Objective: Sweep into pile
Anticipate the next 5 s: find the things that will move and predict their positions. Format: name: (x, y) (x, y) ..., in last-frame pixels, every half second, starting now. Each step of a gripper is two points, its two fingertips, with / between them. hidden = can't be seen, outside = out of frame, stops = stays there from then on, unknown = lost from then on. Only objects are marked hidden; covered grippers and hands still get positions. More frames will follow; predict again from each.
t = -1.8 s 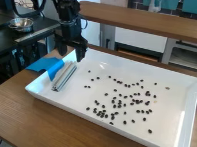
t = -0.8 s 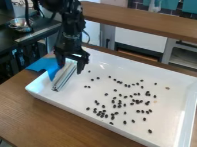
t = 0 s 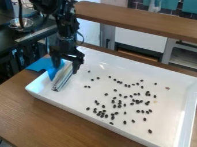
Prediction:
silver aluminum bar: (64, 76) (64, 76) (64, 76) (66, 79) (72, 83) (82, 91) (94, 99) (104, 106) (117, 114) (134, 119) (125, 99)
black beans: (122, 102) (122, 102) (122, 102) (122, 102) (122, 102) (123, 102) (124, 103) (126, 104) (132, 107) (134, 108) (135, 109)
black robot gripper: (57, 68)/(74, 74) (57, 72)/(73, 77) (58, 75)/(70, 79) (61, 78)/(71, 82) (67, 82)/(76, 86) (77, 89)/(87, 94) (89, 97)/(99, 102) (99, 102)/(109, 108) (113, 109)/(124, 115) (129, 116)/(141, 122) (120, 97)/(131, 102)

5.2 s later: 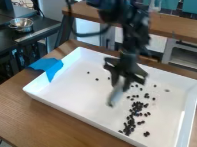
silver aluminum bar: (119, 88) (99, 74) (86, 75) (81, 74) (81, 72) (91, 74) (101, 76) (109, 81) (114, 87) (118, 93) (122, 102)
black robot gripper: (114, 87)/(125, 91) (95, 72)/(104, 76) (82, 72)/(90, 76) (76, 72)/(85, 75) (76, 70)/(84, 74) (87, 72)/(95, 76) (97, 74)/(105, 78) (105, 78)/(112, 83) (110, 84)/(118, 89) (115, 89)/(122, 95) (120, 98)/(127, 105)

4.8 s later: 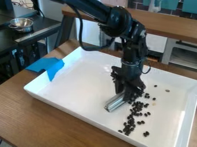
silver aluminum bar: (121, 98) (124, 108) (121, 97) (110, 73) (102, 73) (100, 78) (106, 83) (113, 88) (125, 98) (129, 103) (118, 83)
black beans: (137, 110) (137, 112) (138, 112) (138, 112) (138, 112) (138, 112) (138, 112) (138, 112) (140, 113) (142, 115) (142, 115)
black robot gripper: (119, 94)/(126, 101) (122, 103)/(129, 111) (117, 92)/(125, 99) (105, 69)/(113, 74) (97, 69)/(105, 74) (96, 75)/(104, 80) (101, 80)/(109, 85) (110, 84)/(117, 91) (122, 94)/(129, 101) (127, 98)/(135, 106) (114, 78)/(122, 84)

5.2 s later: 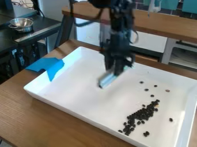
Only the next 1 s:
silver aluminum bar: (113, 75) (92, 72) (81, 78)
black robot gripper: (109, 70)/(117, 76) (87, 69)/(95, 73) (76, 76)/(84, 80)

